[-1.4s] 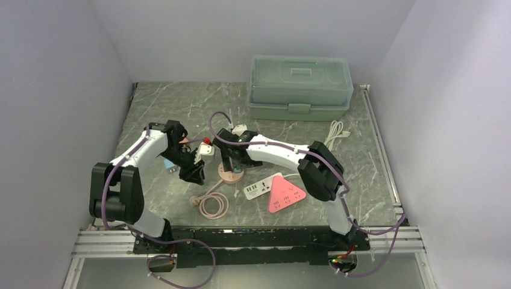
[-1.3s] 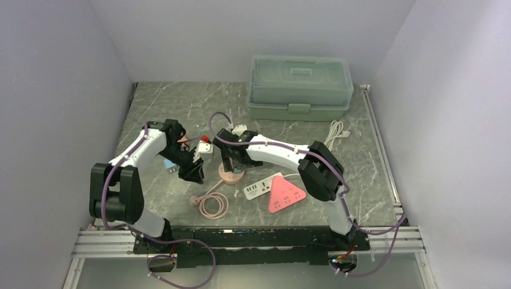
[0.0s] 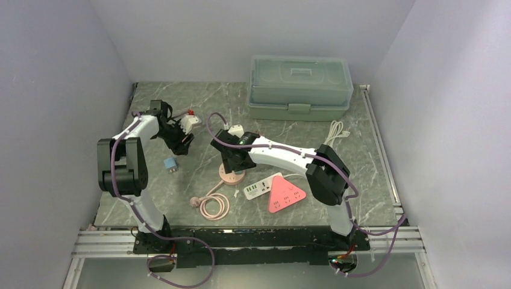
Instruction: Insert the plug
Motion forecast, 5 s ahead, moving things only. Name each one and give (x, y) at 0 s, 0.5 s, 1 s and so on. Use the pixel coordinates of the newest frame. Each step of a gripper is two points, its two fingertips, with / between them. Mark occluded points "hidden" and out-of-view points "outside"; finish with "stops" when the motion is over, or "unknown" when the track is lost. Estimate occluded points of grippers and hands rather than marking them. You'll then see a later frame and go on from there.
salmon plug adapter: (185, 142) (185, 142) (189, 141) (197, 140) (204, 143) (211, 146) (221, 153) (228, 162) (229, 167) stops
robot's left gripper: (182, 145)/(188, 153) (179, 138)/(185, 146) (181, 140)/(185, 146) (200, 132)/(201, 140) (208, 144)/(209, 153) (211, 141)/(212, 151) (204, 133)/(207, 152) (183, 138)/(191, 150) (176, 140)/(187, 151) stops
robot's right gripper: (232, 170)/(247, 166) (225, 163)/(245, 159) (225, 152)/(245, 150) (216, 139)/(234, 140) (207, 138)/(222, 141) (208, 141)/(214, 142) (220, 145)/(225, 146) (227, 159)/(233, 159) stops

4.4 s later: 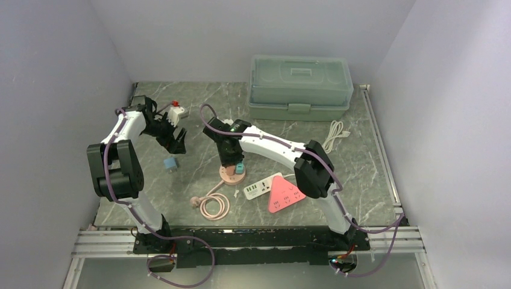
robot's left gripper: (175, 140)/(186, 152) (174, 141)/(185, 152) (174, 141)/(185, 152) (174, 140)/(185, 152) (174, 140)/(185, 152) (174, 141)/(185, 153) (174, 140)/(184, 152) (171, 137)/(182, 148) (164, 140)/(175, 151) (159, 155)/(173, 163) (162, 160)/(179, 163)
robot's right gripper: (228, 165)/(234, 164) (227, 163)/(233, 162) (226, 164)/(232, 162) (225, 164)/(231, 162) (226, 164)/(232, 163) (227, 165)/(232, 164) (226, 167)/(232, 166) (226, 167)/(231, 166) (215, 173)/(234, 166) (209, 161)/(232, 154) (210, 153)/(234, 146)

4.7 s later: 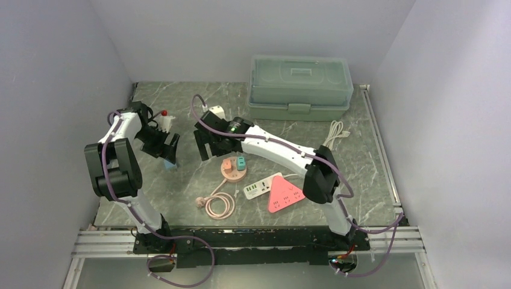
blue plug adapter: (170, 164) (169, 164) (169, 165) (170, 167) (184, 155) (198, 143) (211, 139) (216, 140) (220, 141) (230, 141) (240, 141)
robot's left gripper: (159, 157)/(176, 162) (164, 161)/(176, 164) (168, 160)/(176, 162) (161, 164)/(178, 171) (168, 165)/(176, 169) (183, 141)/(188, 147) (208, 140)/(209, 151) (209, 137)/(209, 148) (214, 139)/(214, 150) (214, 140)/(215, 150) (213, 139)/(219, 160)
robot's right gripper: (207, 156)/(230, 148) (214, 155)/(238, 148) (220, 156)/(243, 150) (224, 154)/(248, 149) (226, 152)/(249, 148) (228, 143)/(251, 142) (215, 134)/(235, 135) (212, 140)/(225, 141) (210, 137)/(220, 138) (210, 144)/(218, 144) (234, 139)/(239, 138)

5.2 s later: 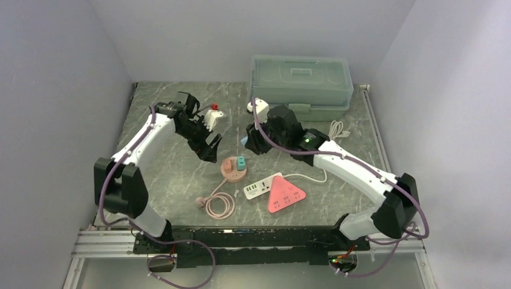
round pink power socket: (234, 169) (234, 169) (234, 169) (232, 170) (227, 172) (222, 174) (220, 174) (220, 174) (220, 174) (221, 174) (226, 176)
teal plug adapter: (241, 163) (241, 163) (241, 163) (238, 165) (231, 170) (223, 174) (221, 175) (221, 175) (221, 175) (222, 175) (228, 177)
salmon plug adapter: (228, 165) (228, 165) (228, 165) (227, 166) (222, 165) (218, 165) (217, 164) hidden hidden hidden hidden
blue plug adapter: (245, 141) hidden hidden hidden hidden hidden hidden (210, 170) (213, 171) (214, 172) (217, 174)
coiled pink power cord: (217, 204) (217, 204) (216, 203) (210, 199) (199, 187) (188, 175) (185, 171) (185, 171) (185, 171) (186, 172) (190, 178)
robot's left gripper: (206, 148)/(216, 161) (208, 178)/(218, 188) (197, 187)/(205, 202) (192, 183)/(197, 194) (175, 148)/(183, 160) (186, 150)/(196, 165) (176, 146)/(188, 154) (168, 149)/(182, 157) (167, 150)/(181, 158) (175, 152)/(182, 158) (179, 162)/(183, 165)
robot's right gripper: (246, 145)/(251, 141) (247, 146)/(250, 141) (251, 133)/(255, 128) (250, 134)/(254, 129) (240, 144)/(243, 138) (229, 152)/(233, 147) (221, 158)/(225, 154) (206, 170)/(211, 166) (210, 171)/(214, 166) (209, 172)/(214, 168) (210, 175)/(215, 171)

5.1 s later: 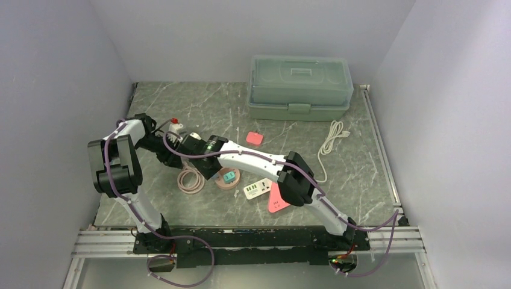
robot's right gripper: (211, 176)/(216, 171) (215, 177)/(220, 172) (216, 177)/(221, 173) (216, 178)/(221, 174) (216, 179)/(221, 175) (216, 179)/(221, 175) (216, 179)/(221, 175) (216, 179)/(221, 175) (205, 176)/(217, 165) (216, 165)/(216, 165) (219, 171)/(219, 171)

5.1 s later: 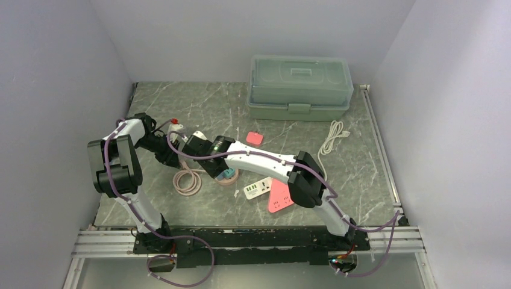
blue plug adapter: (220, 175) (220, 175) (220, 175) (220, 175) (220, 175) (220, 175) (220, 175) (217, 170) (212, 168) stops
robot's left gripper: (179, 165)/(180, 166) (179, 165)/(180, 166) (178, 164)/(180, 166) (178, 165)/(180, 166) (178, 165)/(180, 166) (178, 165)/(180, 166) (177, 162)/(178, 164) (176, 160)/(177, 162) (166, 153)/(173, 159) (158, 142)/(171, 152) (154, 141)/(168, 150)
robot's right gripper: (218, 171)/(218, 171) (218, 171)/(219, 171) (219, 172)/(219, 171) (216, 171)/(216, 171) (216, 173)/(216, 172) (218, 172)/(218, 172) (218, 172)/(218, 172) (221, 165)/(230, 159) (248, 145)/(270, 139) (249, 144)/(269, 143) (243, 138)/(263, 140)

